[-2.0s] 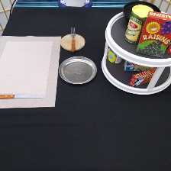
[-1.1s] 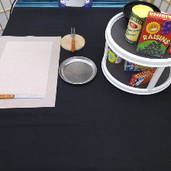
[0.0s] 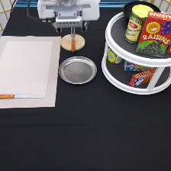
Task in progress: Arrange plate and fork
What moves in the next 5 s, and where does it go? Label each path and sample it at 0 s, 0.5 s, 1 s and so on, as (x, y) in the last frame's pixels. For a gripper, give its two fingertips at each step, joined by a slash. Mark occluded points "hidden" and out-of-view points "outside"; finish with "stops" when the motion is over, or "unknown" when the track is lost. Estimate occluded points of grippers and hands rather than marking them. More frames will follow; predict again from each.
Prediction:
round metal plate: (78, 70) (78, 70) (78, 70) (77, 70) (76, 70) (74, 70) (66, 69) (55, 68) (45, 68) (34, 68) (24, 68)
gripper: (61, 33)/(82, 32) (60, 49)/(79, 49) (62, 60)/(81, 60) (64, 67)/(82, 67) (65, 70)/(83, 70) (62, 71)/(79, 71) (54, 70)/(72, 71) (42, 69)/(60, 70) (32, 68)/(49, 71) (20, 69)/(37, 72) (10, 68)/(27, 71)

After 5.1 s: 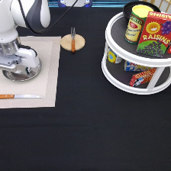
gripper: (10, 68)/(27, 71) (14, 67)/(32, 70) (23, 56)/(42, 58) (33, 47)/(52, 49) (44, 41)/(63, 41) (53, 35)/(72, 34) (60, 31)/(77, 30) (62, 34)/(79, 33) (63, 39)/(79, 38) (64, 41)/(79, 40) (65, 43)/(80, 42)

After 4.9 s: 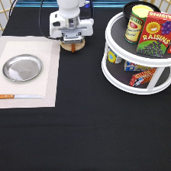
fork with wooden handle: (73, 40) (73, 40) (72, 40) (69, 36) (65, 32) (62, 29) (61, 30) (60, 30) (53, 30) (42, 31) (36, 34)
gripper: (65, 43)/(80, 42) (65, 43)/(80, 42) (67, 43)/(74, 43) (70, 44)/(73, 44) (66, 38)/(69, 38) (59, 33)/(62, 33) (59, 33)/(61, 33) (58, 32)/(59, 34) (50, 31)/(51, 32) (39, 30)/(40, 32) (29, 36)/(29, 37)

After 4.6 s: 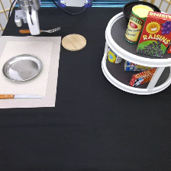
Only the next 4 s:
fork with wooden handle: (40, 31) (35, 35) (31, 39) (30, 40) (30, 41) (31, 42) stops
gripper: (37, 31)/(37, 33) (27, 37)/(27, 39) (26, 39)/(26, 41) (29, 40)/(28, 42) (28, 42)/(28, 44) (28, 42)/(28, 44) (28, 40)/(27, 45) (28, 35)/(26, 45) (25, 25)/(22, 35)

